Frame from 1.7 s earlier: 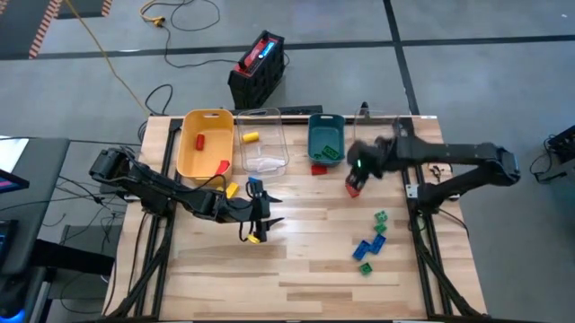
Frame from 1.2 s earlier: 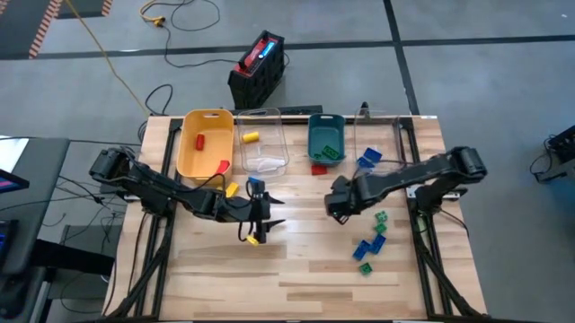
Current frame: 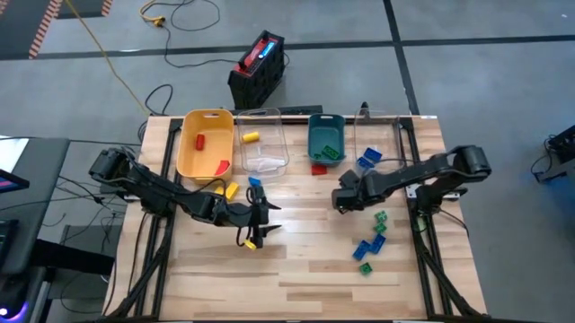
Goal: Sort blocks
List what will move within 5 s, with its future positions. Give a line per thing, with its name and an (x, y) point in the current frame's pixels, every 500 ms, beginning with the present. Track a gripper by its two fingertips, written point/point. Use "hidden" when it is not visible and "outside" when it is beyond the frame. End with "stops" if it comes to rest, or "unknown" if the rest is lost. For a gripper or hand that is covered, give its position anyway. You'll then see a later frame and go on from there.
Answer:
red arch block: hidden hidden hidden (304, 223) (295, 229) (281, 238) (283, 237) (265, 198) (207, 149) hidden hidden
robot's left gripper: (282, 209)/(282, 225) (281, 209)/(281, 225) (282, 210)/(282, 225) (286, 214)/(282, 226) (288, 226)/(282, 237) (285, 234)/(281, 240) (285, 234)/(281, 239) (265, 193)/(265, 201) (203, 149)/(209, 154) (199, 166)/(205, 171) (201, 155)/(208, 164)
robot's right gripper: (347, 192)/(358, 185) (348, 196)/(352, 193) (346, 197)/(349, 194) (314, 225)/(314, 221) (291, 240)/(291, 236) (283, 245)/(283, 241) (284, 248)/(284, 237) (308, 214)/(312, 200) (307, 226)/(312, 211) stops

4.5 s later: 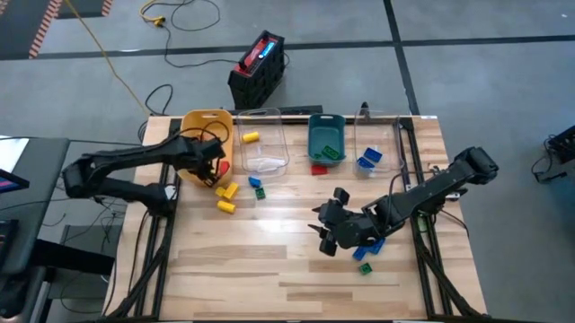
robot's left gripper: (199, 166)/(205, 171) (201, 155)/(208, 164) (228, 183)/(227, 195) (229, 204)/(226, 216) (233, 209)/(229, 220) (239, 210)/(236, 220) (226, 203)/(218, 209) (230, 208)/(221, 212) (229, 207)/(223, 211) (253, 176)/(252, 183) (260, 154)/(261, 161)
robot's right gripper: (309, 227)/(313, 212) (311, 227)/(316, 212) (310, 231)/(315, 216) (310, 231)/(315, 217) (310, 231)/(314, 217) (310, 232)/(315, 218) (310, 236)/(314, 221) (310, 235)/(314, 221) (310, 235)/(314, 221) (322, 225)/(328, 211) (333, 209)/(340, 196)

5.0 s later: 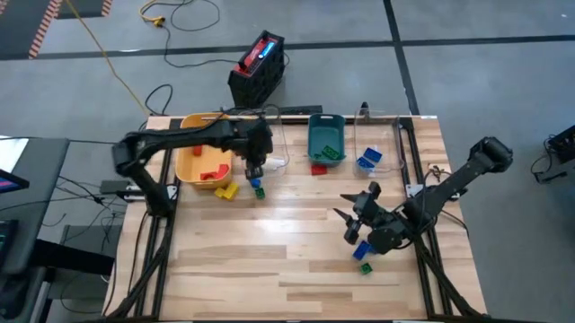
yellow rectangular block: (231, 190) (231, 190) (231, 190) (231, 190) (231, 190) hidden hidden hidden (244, 201) hidden hidden
robot's left gripper: (260, 154)/(261, 161) (258, 153)/(261, 168) (267, 168)/(265, 184) (247, 198)/(249, 213) (237, 206)/(240, 220) (230, 191)/(236, 204) (230, 189)/(237, 201) (229, 191)/(235, 203) (238, 207)/(239, 216) (237, 203)/(242, 214) (236, 202)/(242, 217)
robot's right gripper: (333, 209)/(340, 196) (337, 214)/(343, 200) (336, 216)/(343, 203) (323, 224)/(329, 211) (324, 229)/(330, 216) stops

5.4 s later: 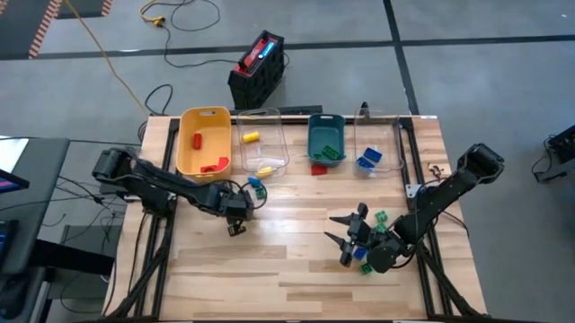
yellow rectangular block: hidden (251, 174) (261, 157) hidden (261, 161) stops
green square block: (260, 193) (260, 193) (260, 193) (260, 193) hidden hidden hidden hidden hidden hidden (283, 228)
robot's left gripper: (240, 206)/(242, 213) (250, 173)/(253, 179) (260, 151)/(262, 156) (259, 153)/(263, 164) (266, 164)/(265, 178) (270, 190)/(263, 202) (265, 188)/(255, 197) (264, 192)/(253, 200) (258, 198)/(251, 203) (269, 198)/(265, 205) (285, 225)/(281, 233)
robot's right gripper: (324, 233)/(329, 219) (323, 232)/(329, 218) (323, 232)/(328, 217) (324, 234)/(329, 219) (323, 233)/(329, 219) (325, 235)/(330, 221) (338, 232)/(344, 218) (338, 231)/(343, 219) (339, 231)/(343, 219) (328, 235)/(332, 222) (302, 244)/(300, 232)

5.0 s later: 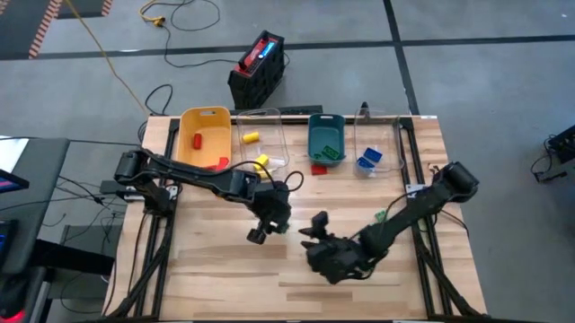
green square block: (283, 228) (287, 234) hidden hidden (321, 191) hidden hidden hidden (317, 157) stops
robot's left gripper: (285, 225)/(281, 233) (290, 233)/(285, 241) (292, 236)/(287, 244) (292, 233)/(286, 244) (271, 217)/(265, 232) (271, 231)/(266, 244) (276, 234)/(270, 248) (271, 230)/(268, 244) stops
robot's right gripper: (302, 244)/(300, 232) (292, 241)/(289, 228) (288, 241)/(284, 228) (289, 237)/(287, 233) (314, 215)/(313, 211) (324, 160)/(326, 156) (327, 152)/(329, 148) (325, 148)/(331, 138) (347, 199)/(350, 186) (376, 217)/(386, 207) (377, 217)/(388, 210)

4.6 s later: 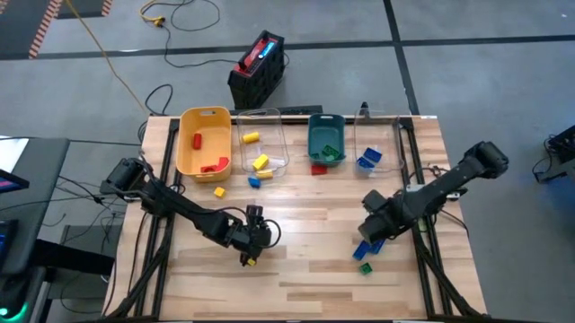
robot's right gripper: (373, 219)/(384, 210) (377, 217)/(388, 210) (372, 220)/(384, 213) (367, 211)/(372, 207) (331, 171)/(336, 166) (322, 143)/(327, 139) (321, 148)/(329, 141) (331, 189)/(336, 176) (365, 256)/(367, 242) (379, 233)/(389, 224) (377, 230)/(388, 222)

